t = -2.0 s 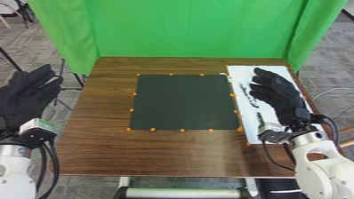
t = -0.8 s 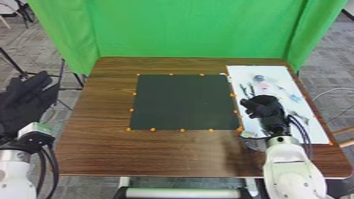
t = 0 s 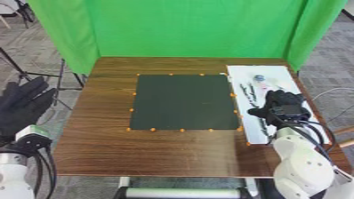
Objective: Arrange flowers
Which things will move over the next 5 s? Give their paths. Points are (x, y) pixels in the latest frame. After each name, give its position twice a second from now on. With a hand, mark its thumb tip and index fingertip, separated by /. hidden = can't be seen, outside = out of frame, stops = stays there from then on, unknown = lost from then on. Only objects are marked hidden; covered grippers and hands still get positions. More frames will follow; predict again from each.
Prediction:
short leafy green stem: (263, 124) (263, 124) (263, 124) hidden hidden (234, 114) (203, 106) (167, 105) (155, 113) (154, 115) (154, 116)
left hand: (12, 83)/(43, 78) (11, 85)/(41, 79) (10, 86)/(41, 80) (8, 87)/(38, 81) (3, 87)/(35, 81) (0, 89)/(14, 83) (0, 101)/(3, 99) (0, 96)/(7, 93) (1, 93)/(28, 88) (8, 86)/(38, 83) (8, 84)/(39, 82)
right hand: (248, 112)/(268, 95) (254, 122)/(266, 110) (257, 128)/(265, 119) (260, 125)/(265, 119) (260, 125)/(264, 120) (243, 117)/(248, 112) (200, 100)/(205, 97) (165, 98)/(169, 94) (153, 108)/(157, 104) (153, 113)/(156, 109) (153, 116)/(156, 110)

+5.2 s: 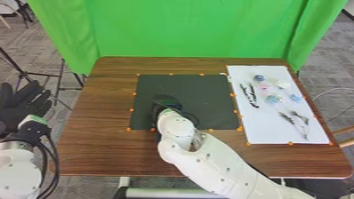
branched green sprig: (295, 123) (295, 123) hidden (295, 123) (295, 123) (299, 124) (299, 123) (262, 96) (204, 97) (189, 108) (185, 111)
left hand: (6, 84)/(38, 82) (0, 90)/(28, 86) (0, 98)/(13, 93) (0, 101)/(12, 96) (0, 102)/(10, 97) (0, 103)/(11, 98) (0, 104)/(11, 99) (0, 104)/(12, 99) (0, 104)/(18, 99) (0, 97)/(27, 94) (2, 92)/(34, 90)
right hand: (153, 116)/(156, 110) (147, 113)/(158, 103) (232, 82)/(250, 72) (287, 111)/(301, 99) (303, 121)/(313, 110) (304, 126)/(306, 120) (303, 122)/(305, 116) (263, 92)/(265, 87) (205, 95)/(207, 90) (187, 108)/(190, 102) (182, 113)/(185, 107)

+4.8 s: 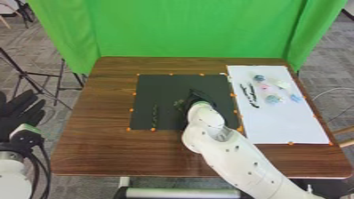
branched green sprig: (187, 110) (183, 112) (180, 113) (178, 114) stops
left hand: (1, 93)/(33, 91) (5, 90)/(37, 89) (5, 90)/(37, 89) (1, 92)/(33, 90) (0, 95)/(24, 92) (0, 98)/(20, 94) (0, 102)/(17, 98) (0, 104)/(16, 99) (0, 104)/(17, 99) (0, 106)/(15, 102) (0, 108)/(17, 103)
right hand: (185, 112)/(187, 106) (179, 114)/(181, 109) (177, 114)/(179, 109) (172, 114)/(176, 106) (168, 111)/(175, 103) (166, 102)/(181, 93) (174, 108)/(183, 102) (177, 114)/(183, 109) (176, 116)/(183, 109) (218, 94)/(232, 85) (238, 92)/(252, 82)

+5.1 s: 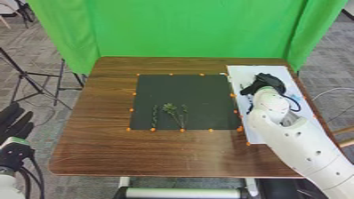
dark forked sprig: (249, 96) (250, 96) (250, 96) (248, 95) (243, 91) (205, 113) (206, 114) (209, 115) stops
left hand: (0, 108)/(17, 103) (0, 108)/(20, 103) (0, 108)/(23, 102) (0, 110)/(25, 104) (0, 112)/(25, 106) (0, 109)/(30, 104) (0, 109)/(29, 105) (0, 111)/(28, 106) (0, 112)/(27, 107) stops
right hand: (241, 93)/(254, 83) (243, 94)/(252, 86) (245, 95)/(250, 90) (246, 96)/(249, 91) (243, 92)/(247, 88) (208, 110)/(211, 106) (207, 119)/(211, 114) (210, 122)/(213, 113) (217, 115)/(227, 108) (230, 110)/(241, 103) (250, 109)/(255, 100)

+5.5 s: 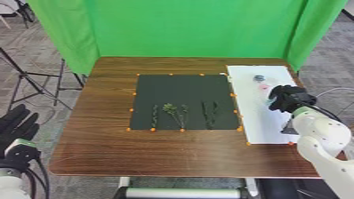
light blue flower: (272, 102) (273, 103) hidden hidden (145, 98) hidden hidden (146, 115) stops
left hand: (0, 112)/(24, 106) (0, 102)/(23, 97) (9, 81)/(41, 75) (17, 78)/(46, 72) (25, 75)/(52, 71) (33, 74)/(59, 69) (41, 74)/(66, 68) (38, 75)/(63, 70) (32, 78)/(59, 73) (16, 80)/(47, 74) (6, 81)/(39, 73)
right hand: (269, 108)/(269, 97) (271, 109)/(272, 99) (263, 105)/(264, 96) (196, 102)/(195, 93) (142, 101)/(139, 92) (142, 108)/(139, 99) (143, 115)/(139, 106) (143, 115)/(138, 103) (151, 101)/(148, 82) (218, 78)/(222, 61) (266, 81)/(271, 72)

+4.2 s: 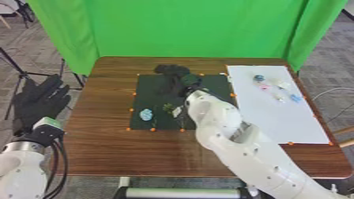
left hand: (29, 80)/(58, 75) (8, 80)/(40, 72) (5, 81)/(38, 74) (5, 83)/(38, 75) (6, 84)/(39, 76) (9, 84)/(41, 76) (24, 81)/(54, 74) (39, 78)/(67, 72) (48, 76)/(75, 71) (47, 77)/(74, 72) (44, 78)/(71, 74)
right hand: (156, 92)/(155, 70) (260, 69)/(267, 55) (270, 89)/(274, 82) (272, 92)/(275, 86) (273, 95)/(276, 90) (266, 98)/(269, 93) (227, 98)/(227, 92) (187, 98)/(186, 91) (164, 96)/(161, 88) (163, 96)/(159, 87) (159, 96)/(156, 86)

